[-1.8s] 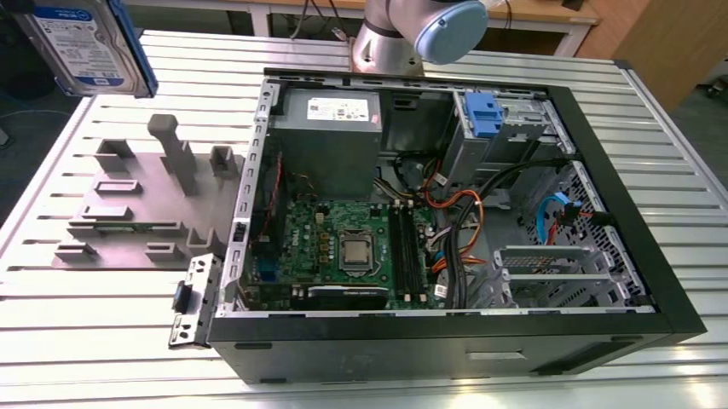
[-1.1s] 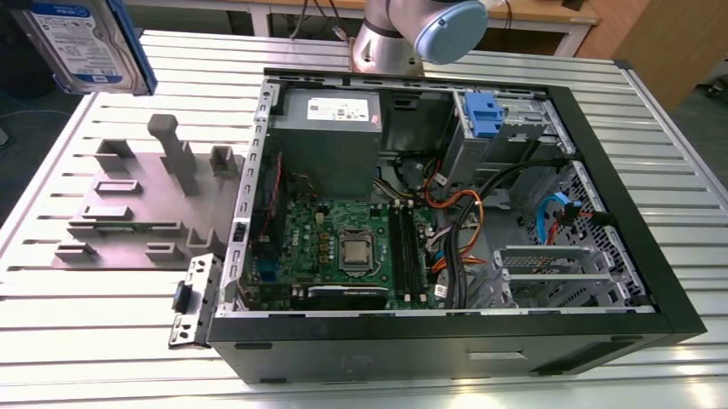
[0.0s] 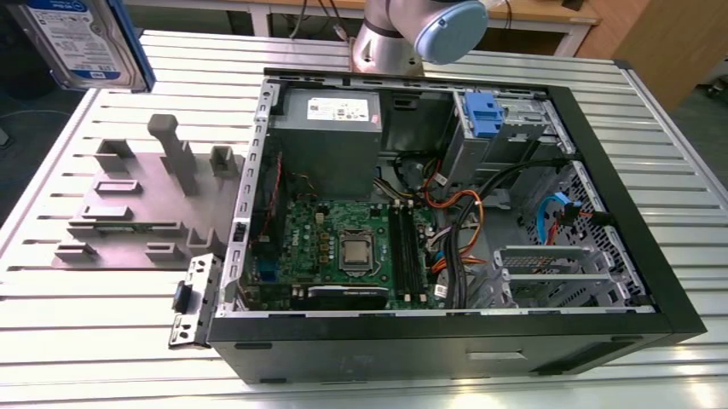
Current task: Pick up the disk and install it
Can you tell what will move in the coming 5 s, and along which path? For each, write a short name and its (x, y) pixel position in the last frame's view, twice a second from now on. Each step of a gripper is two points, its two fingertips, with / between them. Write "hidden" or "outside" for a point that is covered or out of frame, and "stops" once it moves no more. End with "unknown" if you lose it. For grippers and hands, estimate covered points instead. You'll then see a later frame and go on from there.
hard disk in blue caddy: (81, 35) (80, 33) (79, 30) (78, 27) (76, 22) (74, 17) (72, 13) (70, 9) stops
gripper: outside/(22, 3) outside outside outside outside outside outside outside outside stops

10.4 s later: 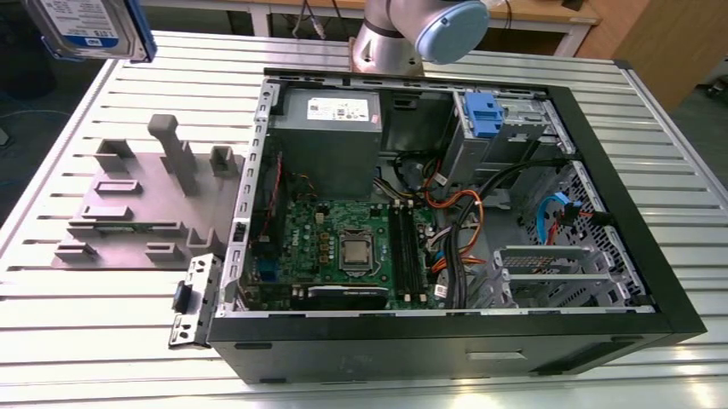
hard disk in blue caddy: (82, 3) (83, 3) (84, 4) (85, 5) (87, 5) (89, 6) (89, 6) (88, 7) (88, 8) (92, 8) (96, 8)

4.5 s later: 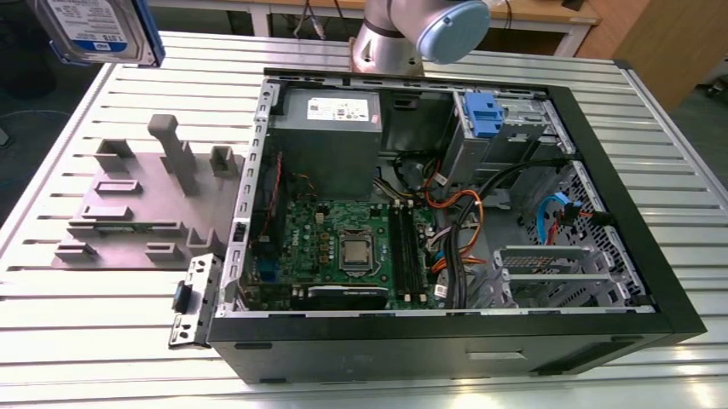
hard disk in blue caddy: (92, 8) (96, 8) (99, 8) (101, 8) (104, 8) (105, 8) (107, 8) stops

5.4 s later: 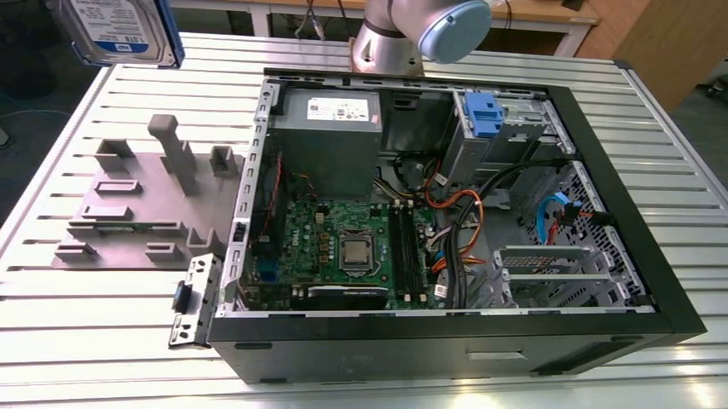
hard disk in blue caddy: (114, 8) (116, 8) (118, 9) (119, 9) (121, 9) (123, 9) (125, 9) (129, 9) (133, 9) stops

